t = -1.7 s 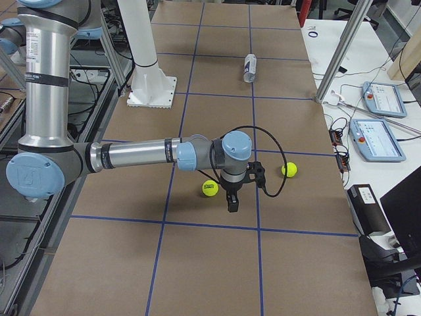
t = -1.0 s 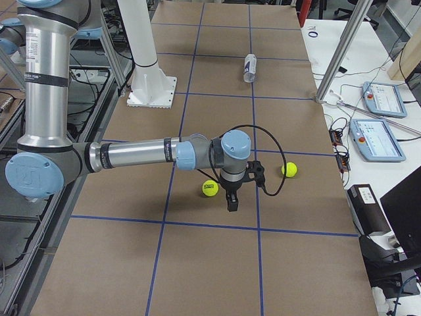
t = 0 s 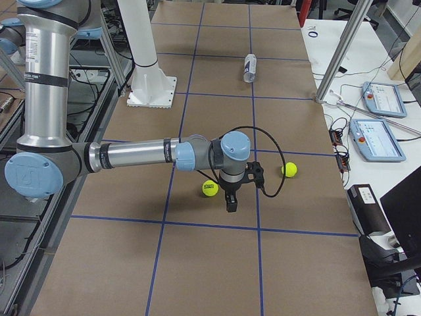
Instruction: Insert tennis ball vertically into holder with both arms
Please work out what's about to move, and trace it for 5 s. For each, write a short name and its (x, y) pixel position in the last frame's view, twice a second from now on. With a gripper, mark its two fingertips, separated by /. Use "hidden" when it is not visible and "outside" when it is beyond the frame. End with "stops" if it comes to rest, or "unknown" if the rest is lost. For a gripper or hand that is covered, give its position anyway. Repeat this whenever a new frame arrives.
robot's left gripper: outside (236, 5)/(230, 8) (243, 10)/(235, 12) (246, 25)/(237, 25) (248, 44)/(237, 45) (253, 55)/(241, 57) (257, 63)/(244, 66) (256, 67)/(242, 69) (256, 70)/(242, 72) (256, 73)/(242, 75) (256, 74)/(242, 76)
robot's right gripper: (226, 187)/(230, 208) (225, 188)/(229, 210) (225, 189)/(228, 211) (225, 190)/(228, 211) (224, 189)/(227, 210) (224, 191)/(226, 213) (223, 193)/(225, 215) stops

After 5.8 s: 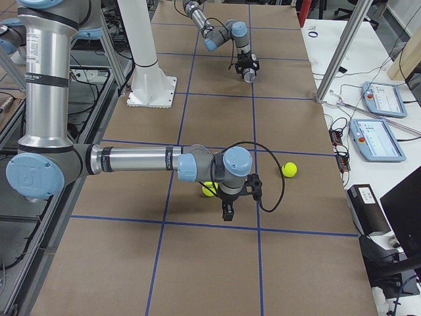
clear tennis ball can: (249, 69) (252, 68) (256, 64) (258, 59) (253, 63) (248, 68) (244, 72) (241, 75) (238, 77) stops
robot's left gripper: (256, 75)/(243, 78) (256, 76)/(245, 78) (264, 63)/(253, 68) (270, 47)/(260, 55) (268, 45)/(258, 52) (259, 53)/(249, 59) (251, 58)/(241, 62) (247, 61)/(237, 65) stops
robot's right gripper: (223, 194)/(225, 216) (224, 194)/(227, 216) (224, 194)/(228, 215) (227, 189)/(231, 211) (229, 181)/(236, 201) (230, 171)/(236, 191) (232, 166)/(236, 184) (227, 166)/(232, 184) (214, 169)/(219, 187) (210, 173)/(214, 190) (209, 177)/(214, 193)

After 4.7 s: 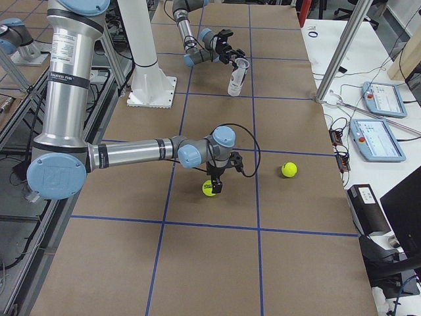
clear tennis ball can: (238, 77) (237, 78) (235, 79) (234, 80) (235, 79) (235, 78) (233, 79) (231, 80) stops
yellow tennis ball with logo: (210, 188) (210, 188) (210, 188) (210, 187) (211, 185) (213, 183) (218, 173) (223, 162) (226, 134) (230, 106) (230, 86)
robot's left gripper: (246, 62)/(237, 66) (246, 63)/(236, 67) (244, 65)/(234, 69) (242, 65)/(232, 68) (243, 62)/(233, 66) (243, 62)/(233, 66) (239, 64)/(230, 68) (238, 65)/(228, 69) stops
robot's right gripper: (209, 175)/(214, 192) (208, 178)/(213, 194) (208, 179)/(213, 194) (209, 181)/(212, 192) (209, 180)/(213, 191) (211, 177)/(215, 188) (215, 172)/(218, 183) (222, 157)/(224, 168) (229, 130)/(231, 141) (230, 98)/(230, 109) (231, 75)/(229, 85)

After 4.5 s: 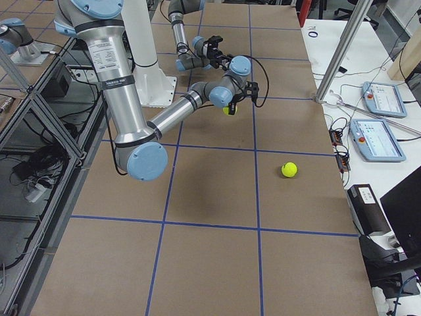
yellow tennis ball with logo: (230, 107) (230, 87) (231, 67) (231, 65) (230, 64) (230, 63) (231, 63) (231, 68) (229, 79) (227, 90) (226, 93)
robot's right gripper: (231, 101)/(230, 111) (231, 76)/(229, 87) (232, 61)/(229, 72) (232, 56)/(230, 66) (232, 57)/(230, 67) (232, 57)/(229, 67) (233, 58)/(231, 68) (233, 58)/(231, 69) (233, 56)/(230, 70) stops

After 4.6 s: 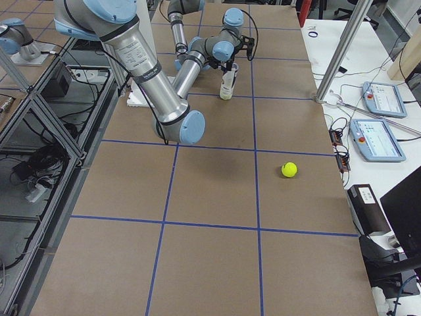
robot's right gripper: (232, 57)/(229, 71) (234, 59)/(231, 74) (240, 67)/(236, 81) (263, 97)/(260, 112) (279, 128)/(277, 142) (292, 154)/(291, 168) (290, 158)/(290, 172) (287, 160)/(287, 174) (287, 165)/(287, 176) (287, 164)/(287, 174) (288, 162)/(288, 172)

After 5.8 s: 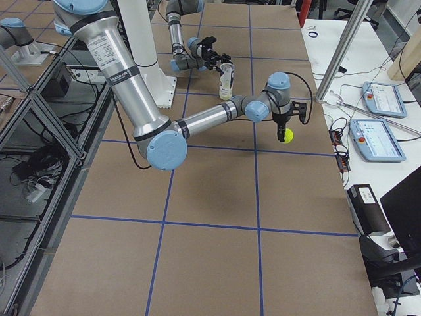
plain yellow tennis ball: (285, 136) (260, 104) (235, 73) (227, 63) (227, 64) (227, 72) (226, 80) (226, 83) stops
robot's left gripper: (232, 65)/(221, 71) (232, 65)/(221, 71) (232, 65)/(221, 70) (232, 65)/(221, 70) (232, 65)/(221, 70) (232, 65)/(221, 71) (232, 65)/(221, 70) (232, 65)/(221, 70) (232, 61)/(220, 67) (231, 41)/(219, 45) (244, 23)/(238, 29)
robot's right gripper: (284, 134)/(283, 144) (255, 83)/(251, 93) (232, 61)/(229, 70) (227, 58)/(223, 68) (227, 59)/(223, 68) (228, 58)/(224, 67) (227, 58)/(224, 68) (227, 56)/(222, 69) (231, 55)/(227, 69) (242, 64)/(236, 78) (250, 88)/(247, 103)

